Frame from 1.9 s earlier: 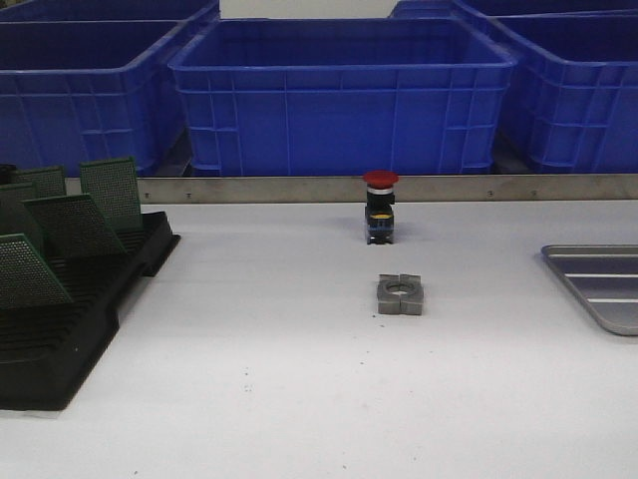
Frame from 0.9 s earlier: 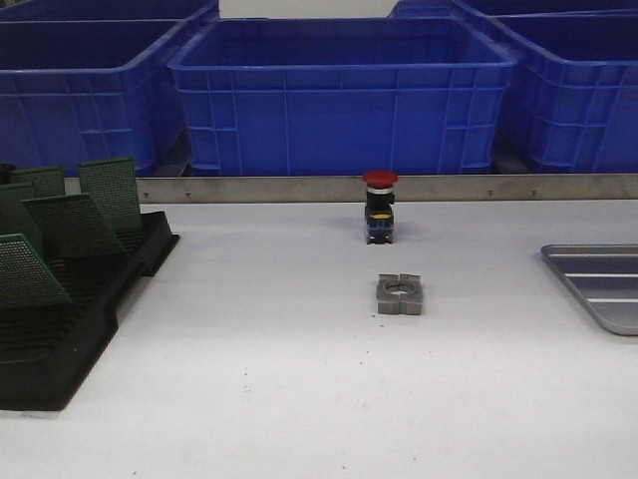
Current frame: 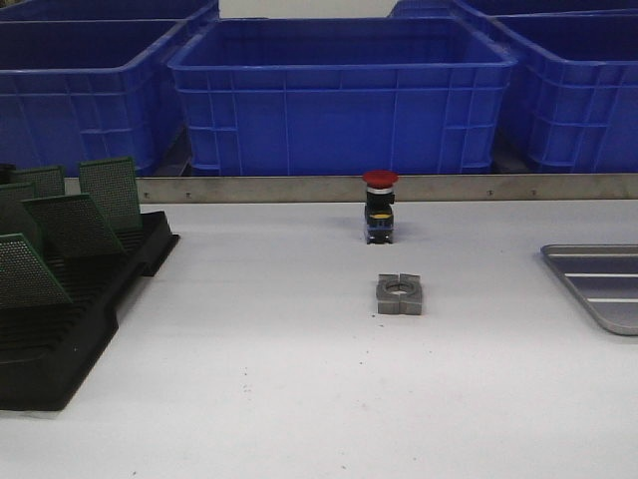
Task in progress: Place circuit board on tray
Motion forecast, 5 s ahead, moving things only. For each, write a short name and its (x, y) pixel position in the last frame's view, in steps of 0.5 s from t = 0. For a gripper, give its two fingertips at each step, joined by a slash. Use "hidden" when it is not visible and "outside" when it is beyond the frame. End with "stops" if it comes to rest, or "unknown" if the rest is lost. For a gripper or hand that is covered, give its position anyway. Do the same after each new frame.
green perforated circuit board: hidden hidden hidden hidden (71, 130) (221, 120) (258, 126) stops
robot's left gripper: outside outside outside outside (66, 78)/(66, 78) (245, 77)/(244, 77) stops
robot's right gripper: outside outside outside outside outside outside outside outside outside (589, 19)/(604, 46) (362, 73)/(383, 86)

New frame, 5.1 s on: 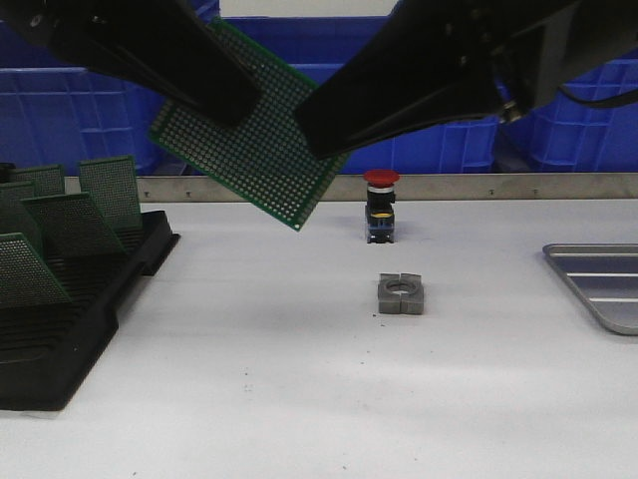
green perforated circuit board: (258, 126) (253, 128) (312, 206) (474, 223) (635, 239) (636, 292) stops
green perforated circuit board: (12, 272) (12, 272) (12, 272) (12, 272) (12, 272) (12, 272) (12, 272) (12, 272) (12, 273) (12, 274) (111, 171)
robot's left gripper: (249, 76)/(249, 76) (250, 78)/(249, 77) (258, 53)/(260, 47) (264, 4)/outside (263, 4)/outside (230, 49)/(225, 62) (48, 145)/(4, 191) (23, 195)/outside (34, 236)/(31, 247) (39, 236)/(38, 237) (125, 95)/(125, 95)
robot's right gripper: (329, 97)/(352, 107) (305, 139)/(306, 139) (353, 202)/(354, 202) (582, 172)/(583, 172) outside (636, 230)/outside outside outside outside (636, 230)/outside (589, 160)/(636, 172)

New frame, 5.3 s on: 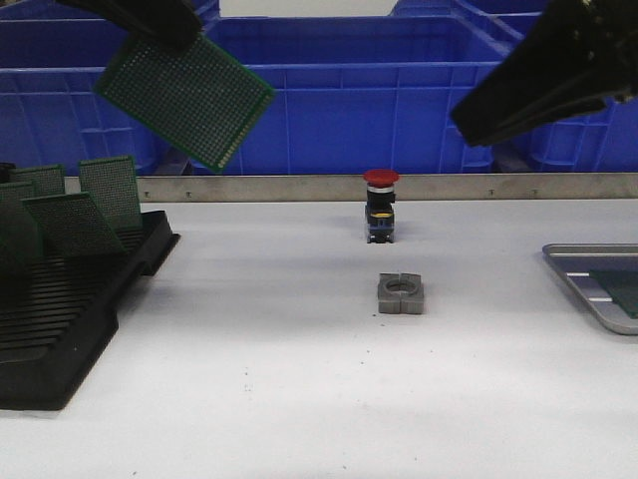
green perforated circuit board: (184, 93) (203, 98) (222, 103) (323, 131) (436, 174) (537, 233) (618, 279) stops
robot's left gripper: (193, 12)/(193, 12) (238, 16)/(238, 16) (243, 22)/(243, 21) (243, 26)/(250, 10) (242, 22)/(254, 9) (242, 22)/(254, 9) (245, 19)/(250, 14) (192, 24)/(192, 24) outside outside outside
robot's right gripper: (471, 102)/(483, 117) (266, 99)/(297, 96) (266, 116)/(267, 116) (290, 116)/(290, 116) (519, 163)/(520, 163) outside outside outside outside outside outside

